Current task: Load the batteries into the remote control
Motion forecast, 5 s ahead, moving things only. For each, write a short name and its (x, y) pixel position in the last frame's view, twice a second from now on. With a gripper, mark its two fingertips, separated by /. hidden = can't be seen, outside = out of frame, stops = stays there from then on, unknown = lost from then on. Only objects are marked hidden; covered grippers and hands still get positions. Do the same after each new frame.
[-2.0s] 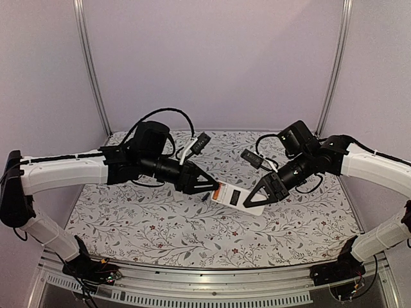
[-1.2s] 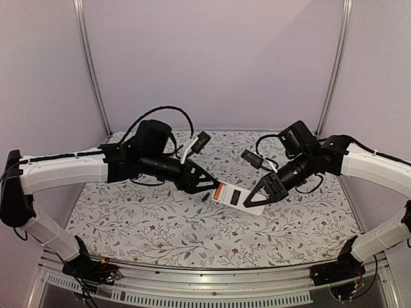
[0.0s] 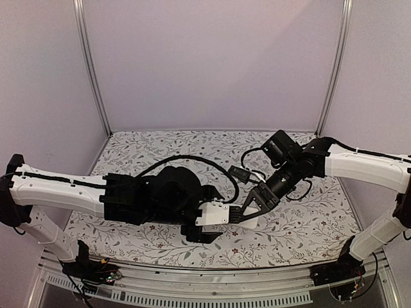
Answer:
white remote control: (232, 213) (231, 213) (233, 196) (234, 179) (236, 161) (235, 159) (244, 167) (256, 179) (261, 182) (266, 185) (266, 186)
orange battery: hidden hidden hidden hidden hidden hidden (233, 184) (247, 199) (253, 201) (258, 204) (259, 204)
robot's left gripper: (223, 200)/(221, 233) (224, 208)/(223, 228) (224, 182)/(231, 200) (225, 170)/(237, 185) (223, 164)/(238, 176) (219, 162)/(236, 172) (199, 148)/(224, 161) (186, 162)/(199, 167) (200, 184)/(209, 188) (203, 192)/(210, 195) (205, 197)/(209, 199)
robot's right gripper: (239, 220)/(239, 219) (238, 223)/(240, 223) (242, 183)/(245, 185) (239, 167)/(241, 170) (235, 155)/(237, 159) (231, 153)/(232, 155) (246, 156)/(247, 157) (255, 174)/(256, 174) (263, 176)/(264, 177) stops

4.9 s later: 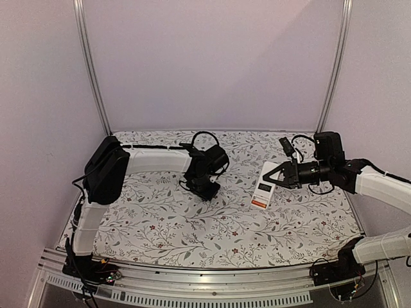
dark purple battery: (205, 198) (204, 199) (195, 205) (195, 215) (195, 218) (195, 218) (195, 218) (195, 218) (195, 218) (196, 217) (201, 199)
robot's left gripper: (204, 196)/(209, 199) (205, 197)/(206, 198) (194, 193)/(195, 192) (193, 214)/(195, 213) (193, 218)/(199, 214) (188, 185)/(210, 181) (192, 181)/(202, 205) (197, 200)/(192, 224) (198, 207)/(193, 222) (197, 215)/(195, 221) (194, 218)/(194, 220)

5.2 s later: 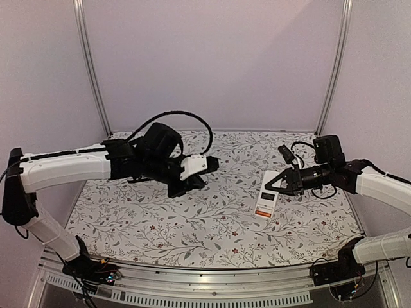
white remote control: (268, 194) (254, 195) (243, 195) (240, 194) (240, 193) (239, 192) (238, 191) (238, 189) (239, 192) (239, 189) (238, 188)
orange battery: (263, 214) (250, 214) (239, 215) (236, 213) (236, 212) (235, 211) (235, 210) (233, 208) (234, 212) (234, 209) (234, 207)
dark purple battery: (204, 184) (223, 185) (238, 201) (242, 206) (241, 206) (238, 206) (236, 207) (234, 205) (235, 208) (235, 205) (234, 204)
robot's left gripper: (203, 186)/(203, 188) (220, 177)/(221, 179) (241, 207)/(241, 210) (243, 206)/(243, 209) (241, 207)/(241, 209) (240, 205)/(240, 212) (240, 202)/(240, 217) (237, 198)/(237, 218) (218, 161)/(232, 192) (214, 185)/(230, 197) (227, 196)/(243, 204)
robot's right gripper: (267, 187)/(268, 188) (250, 188)/(251, 190) (238, 188)/(239, 190) (237, 186)/(238, 188) (237, 186)/(238, 188) (237, 186)/(237, 188) (237, 184)/(238, 186) (237, 182)/(237, 184) (236, 184)/(237, 187) (236, 181)/(237, 183) (236, 180)/(236, 182)

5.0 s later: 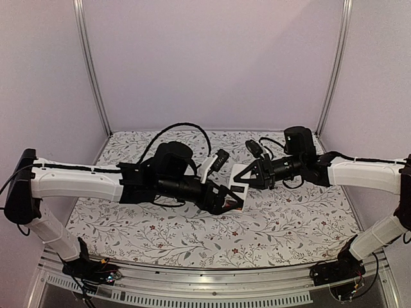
white remote control: (238, 188) (238, 188) (239, 188) (240, 186) (245, 180) (246, 175) (246, 173) (238, 193) (228, 212) (218, 211) (213, 204)
orange battery: (234, 207) (234, 207) (234, 208) (236, 207) (241, 199) hidden hidden hidden hidden hidden hidden
dark purple battery: (234, 204) (234, 204) (235, 204) (236, 203) (242, 196) hidden hidden hidden hidden hidden hidden
robot's left gripper: (228, 196)/(243, 204) (233, 196)/(246, 203) (233, 199)/(243, 204) (236, 199)/(242, 202) (225, 185)/(236, 194) (227, 170)/(249, 184) (239, 175)/(253, 184) (233, 189)/(242, 202) (222, 217)/(225, 229) (213, 212)/(214, 224) (209, 199)/(209, 211)
robot's right gripper: (236, 180)/(236, 182) (235, 179)/(236, 181) (235, 179)/(236, 181) (237, 178)/(237, 180) (243, 171)/(244, 173) (246, 166)/(247, 168) (244, 168)/(245, 170) (248, 176)/(252, 184) (262, 183)/(267, 191) stops

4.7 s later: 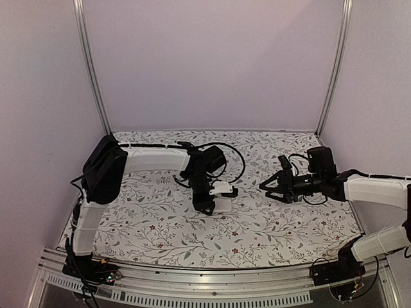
white battery cover: (179, 196) (179, 196) (179, 196) (179, 196) (179, 196) (179, 196) (184, 196) (194, 197) (199, 200) stops
robot's left gripper: (209, 203)/(210, 214) (211, 196)/(210, 212) (187, 166)/(192, 186) (169, 176)/(176, 194) (171, 189)/(177, 204) (176, 192)/(179, 202) (182, 192)/(183, 202) (195, 193)/(193, 204) (197, 197)/(195, 207) stops
robot's right gripper: (261, 186)/(266, 194) (259, 184)/(264, 191) (257, 180)/(263, 187) (255, 180)/(261, 187) (255, 181)/(261, 188) (255, 181)/(260, 188) (254, 183)/(260, 189) (252, 187)/(257, 194) stops

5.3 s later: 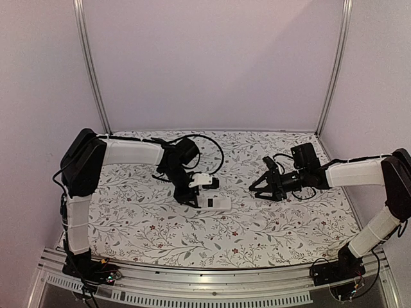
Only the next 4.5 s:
white battery cover: (200, 201) (198, 203) (195, 204) (195, 204) (195, 204) (194, 204) (189, 206) (188, 206) (189, 206) (192, 205)
robot's left gripper: (198, 196)/(197, 207) (198, 194)/(197, 210) (186, 163)/(197, 184) (162, 178)/(181, 182) (173, 193)/(183, 192) (183, 201)/(191, 200) (186, 201)/(194, 200) (182, 200)/(190, 198) (183, 205)/(190, 204) (188, 204)/(195, 203)
robot's right gripper: (250, 189)/(255, 195) (249, 190)/(255, 196) (243, 178)/(249, 184) (231, 179)/(238, 184) (224, 193)/(231, 197) (223, 200)/(229, 202) (223, 205)/(229, 207) (223, 205)/(229, 207) (226, 203)/(231, 206) (226, 203)/(231, 205)

